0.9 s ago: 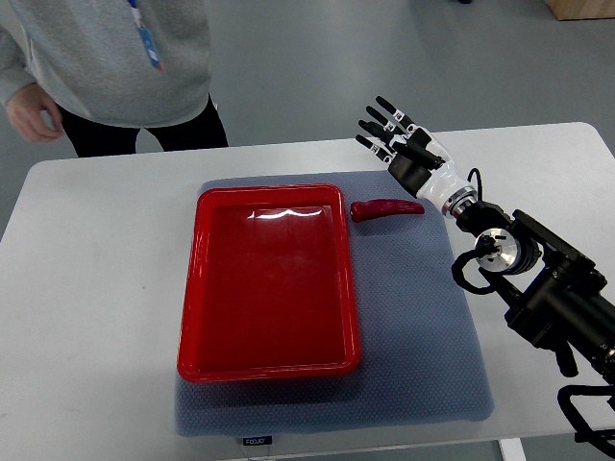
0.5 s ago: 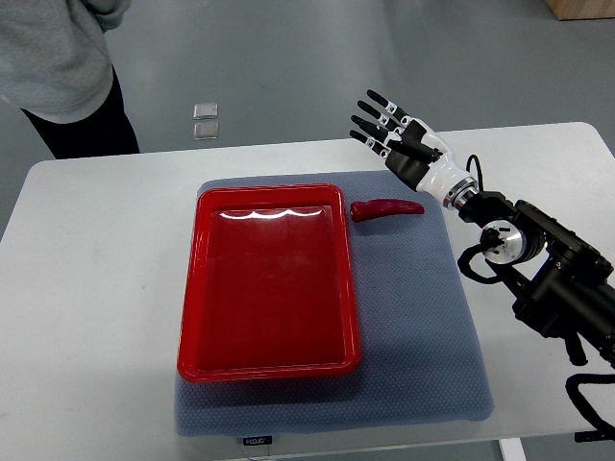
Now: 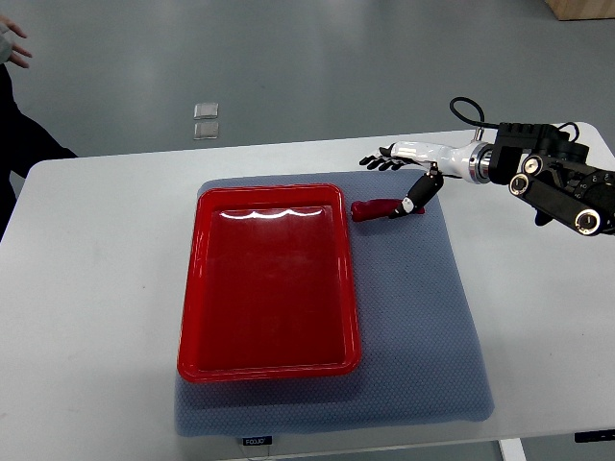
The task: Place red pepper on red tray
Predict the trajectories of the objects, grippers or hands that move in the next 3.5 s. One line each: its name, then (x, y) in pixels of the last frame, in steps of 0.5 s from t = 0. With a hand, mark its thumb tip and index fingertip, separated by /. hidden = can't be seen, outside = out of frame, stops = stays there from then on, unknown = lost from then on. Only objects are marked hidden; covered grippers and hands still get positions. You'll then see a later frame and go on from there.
red pepper: (386, 208) (386, 208) (378, 205) (338, 187) (307, 192) (299, 221) (301, 228) (301, 228)
white and black robot hand: (391, 216)/(361, 163) (381, 226)/(353, 181) (370, 221)/(349, 197) (331, 202)/(309, 180) (302, 206)/(280, 186) (294, 236)/(275, 218) (294, 244)/(267, 209) (272, 165)/(261, 110)

